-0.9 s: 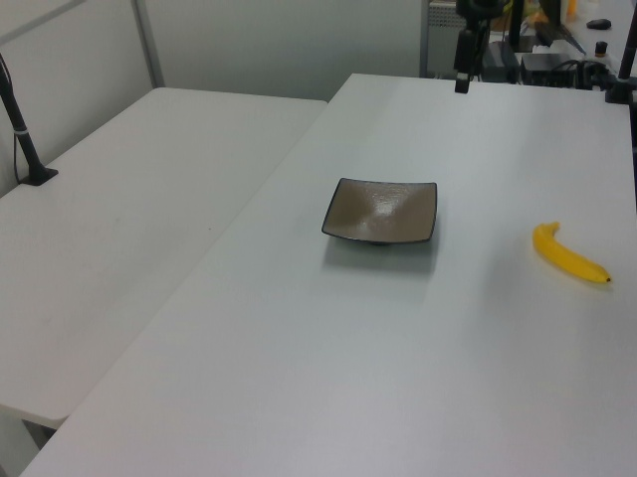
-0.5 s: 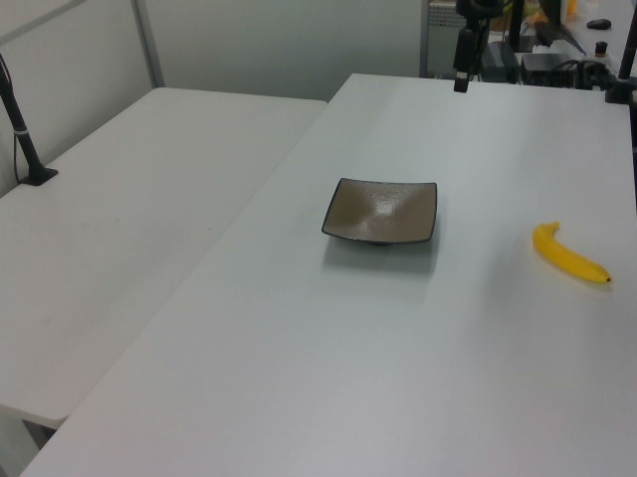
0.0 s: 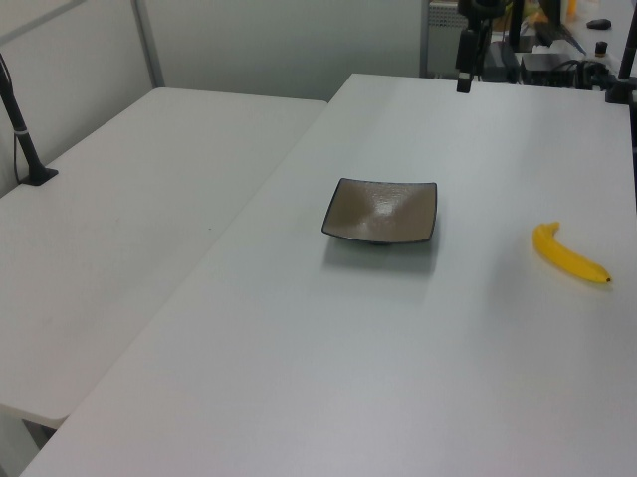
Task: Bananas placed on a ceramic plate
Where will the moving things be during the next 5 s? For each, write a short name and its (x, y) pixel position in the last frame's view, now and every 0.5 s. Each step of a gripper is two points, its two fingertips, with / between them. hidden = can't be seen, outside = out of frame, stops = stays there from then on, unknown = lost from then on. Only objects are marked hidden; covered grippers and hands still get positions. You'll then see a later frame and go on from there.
gripper: (475, 76)/(464, 93) (524, 97)/(507, 116) (559, 139)/(531, 160) (564, 175)/(528, 192) (562, 212)/(523, 227) (570, 233)/(531, 248) (573, 241)/(541, 256) (570, 244)/(546, 256) (566, 247)/(552, 255) (565, 246)/(552, 253) (561, 242)/(548, 248)

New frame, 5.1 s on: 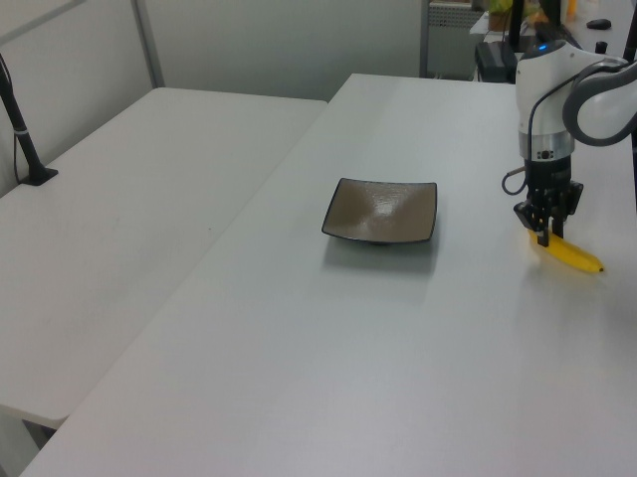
yellow banana: (562, 247) (537, 210) (511, 174) (468, 164) (429, 165) (402, 182) (389, 196) (382, 204) (366, 208) (365, 210) (374, 207)
gripper: (558, 240)/(545, 246) (531, 202)/(518, 207) (506, 169)/(494, 174) (465, 154)/(453, 158) (426, 158)/(414, 162) (398, 172)/(386, 174) (385, 188)/(373, 190) (379, 195)/(367, 197) (380, 195)/(364, 198) (388, 191)/(357, 196) (405, 153)/(370, 160)

